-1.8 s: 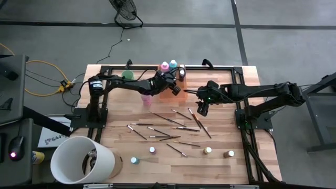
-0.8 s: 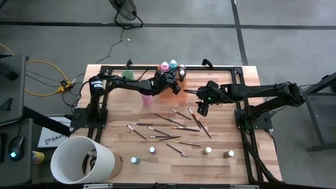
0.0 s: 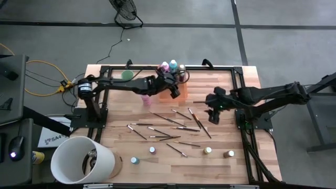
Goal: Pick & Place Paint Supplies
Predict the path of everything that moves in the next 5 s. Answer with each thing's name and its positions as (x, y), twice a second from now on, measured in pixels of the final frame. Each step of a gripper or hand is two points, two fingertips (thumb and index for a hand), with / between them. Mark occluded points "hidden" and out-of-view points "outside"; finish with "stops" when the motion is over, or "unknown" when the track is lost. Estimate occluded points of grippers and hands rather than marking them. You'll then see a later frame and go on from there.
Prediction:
yellow paint bottle: (207, 151) (207, 151) (207, 151) (207, 151) hidden hidden hidden (187, 107) (181, 86) (180, 84) (179, 81)
robot's left gripper: (174, 75)/(178, 82) (160, 80)/(164, 87) (150, 93)/(152, 101) (149, 99)/(152, 106) stops
robot's right gripper: (204, 111)/(206, 105) (212, 135)/(211, 127) (212, 150)/(211, 142) (211, 154)/(208, 146) (208, 155)/(206, 147) (208, 154)/(206, 149) (202, 143)/(202, 139) (187, 106)/(189, 102) (181, 86)/(182, 83) (178, 82)/(181, 79) (179, 80)/(181, 77)

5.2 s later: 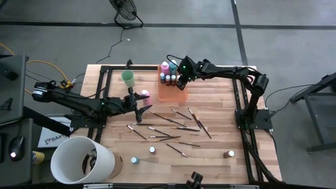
robot's right gripper: (179, 80)/(181, 77) (179, 81)/(181, 78) (179, 81)/(182, 77) (185, 82)/(189, 76) (208, 98)/(212, 92) (220, 118)/(226, 113) (226, 143)/(232, 138) (228, 152)/(235, 148) (227, 156)/(235, 153) stops

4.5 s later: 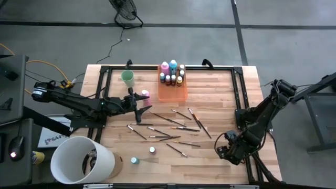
human hand: outside outside outside outside outside outside outside outside outside (174, 187)/(179, 183) (164, 187)/(170, 180)
robot's right gripper: (226, 155)/(234, 153) (228, 155)/(233, 154) (228, 156)/(232, 154) (222, 154)/(225, 152) (215, 141)/(218, 139) (197, 110)/(198, 107) (186, 91)/(187, 88) (174, 84)/(174, 81) (175, 84)/(174, 80) (169, 83)/(166, 81) (169, 82)/(166, 81)

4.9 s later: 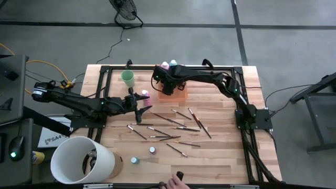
human hand: (163, 187)/(170, 180) (167, 187)/(170, 181) (162, 187)/(169, 180) (176, 186)/(182, 182) outside outside outside outside outside outside outside
robot's left gripper: (150, 97)/(152, 106) (150, 97)/(152, 106) (150, 97)/(152, 106) (150, 97)/(152, 106) (149, 98)/(152, 106) (149, 107)/(149, 115) (140, 126)/(137, 133) (137, 137)/(132, 145) (136, 152)/(130, 158) (138, 157)/(132, 163) (141, 160)/(135, 167)
robot's right gripper: (169, 82)/(166, 81) (170, 83)/(166, 81) (168, 83)/(164, 81) (167, 83)/(164, 81) (182, 88)/(181, 81) (192, 107)/(193, 101) (192, 125)/(192, 119) stops

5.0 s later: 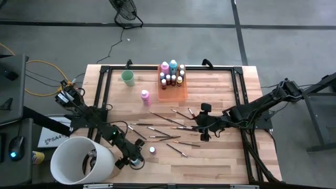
teal green paint bottle: (136, 162) (140, 160) (145, 149) hidden (169, 119) (169, 119) (169, 118) (169, 118) (167, 115) (169, 101) (171, 89)
robot's left gripper: (141, 160)/(135, 167) (143, 161)/(140, 164) (147, 144)/(145, 148) (156, 124)/(155, 129) (168, 114)/(167, 119) (168, 115)/(168, 119) (168, 115)/(168, 120) (168, 115)/(168, 120) (167, 115)/(167, 121) (158, 105)/(159, 113) (157, 104)/(158, 110)
robot's right gripper: (191, 126)/(191, 120) (191, 126)/(191, 120) (188, 126)/(188, 120) (182, 129)/(182, 123) (169, 128)/(169, 121) (163, 122)/(163, 115) (162, 122)/(162, 115) (162, 120)/(162, 116) (162, 118)/(163, 114) (167, 100)/(169, 96) (169, 84)/(172, 82)

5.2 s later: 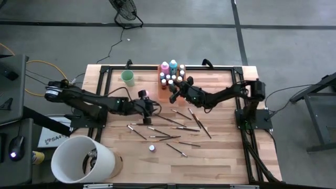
robot's left gripper: (157, 102)/(158, 108) (157, 103)/(158, 109) (157, 103)/(158, 109) (157, 103)/(158, 109) (157, 102)/(158, 108) (150, 123)/(148, 129) (147, 132)/(144, 138) (148, 132)/(145, 138) (148, 134)/(144, 142) stops
robot's right gripper: (169, 83)/(171, 81) (168, 82)/(171, 80) (168, 83)/(170, 81) (167, 84)/(170, 81) (168, 86)/(172, 81) (181, 98)/(184, 91) (193, 111)/(196, 103) (196, 117)/(199, 110) (197, 117)/(200, 110) (195, 126)/(197, 119) (195, 125)/(194, 117)

